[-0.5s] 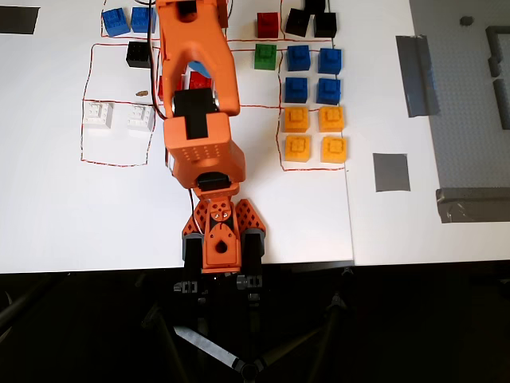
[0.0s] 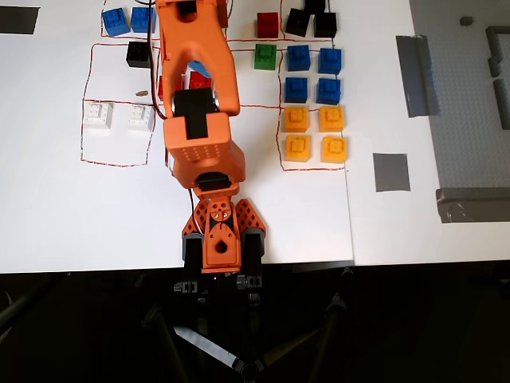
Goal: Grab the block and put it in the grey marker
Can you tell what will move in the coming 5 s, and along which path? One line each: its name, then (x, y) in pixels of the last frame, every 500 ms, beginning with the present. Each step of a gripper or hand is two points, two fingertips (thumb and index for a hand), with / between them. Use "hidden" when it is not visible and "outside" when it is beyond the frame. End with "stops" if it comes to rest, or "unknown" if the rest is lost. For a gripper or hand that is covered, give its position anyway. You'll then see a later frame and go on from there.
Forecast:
black block: (325, 25) (325, 25) (325, 25) (325, 25) (325, 25) (325, 25) (325, 25) (325, 25) (325, 27) (328, 28) (337, 29)
robot gripper: (185, 64)/(212, 64) (185, 64)/(212, 64) (185, 64)/(212, 64) (192, 64)/(219, 64) (224, 63)/(254, 65) (247, 62)/(278, 68) (247, 52)/(278, 59) (247, 51)/(276, 58) (250, 54)/(275, 58) (254, 54)/(276, 58) (255, 50)/(276, 55)
human hand: outside outside outside outside outside outside outside (293, 31)/(324, 28) (292, 31)/(326, 30) (292, 28)/(314, 19) (294, 19)/(311, 19)

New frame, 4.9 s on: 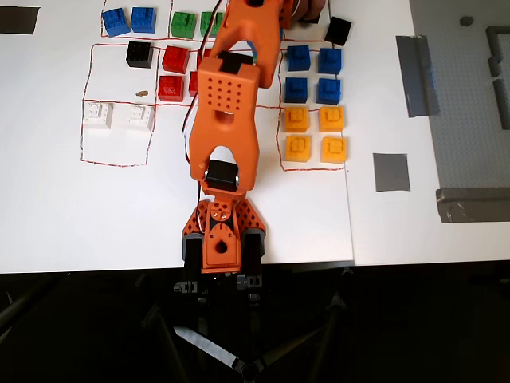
green block: hidden hidden hidden hidden hidden (390, 153) (399, 166) (397, 166) stops
black block: (338, 30) (332, 26) (325, 22) hidden hidden (322, 20) (320, 20) hidden hidden (320, 20) (320, 20)
robot gripper: (257, 51)/(278, 56) (248, 46)/(270, 50) (239, 40)/(261, 44) (276, 59)/(297, 67) (342, 101)/(357, 117) (386, 143)/(394, 163) (386, 145)/(394, 166) (357, 119)/(372, 139) (328, 94)/(350, 113) (271, 69)/(299, 80) (222, 57)/(254, 60)
human hand: (293, 19)/(308, 18) (298, 16)/(323, 23) (303, 13)/(338, 29) outside outside (346, 7)/(356, 9) (366, 1)/(372, 9) outside outside outside outside

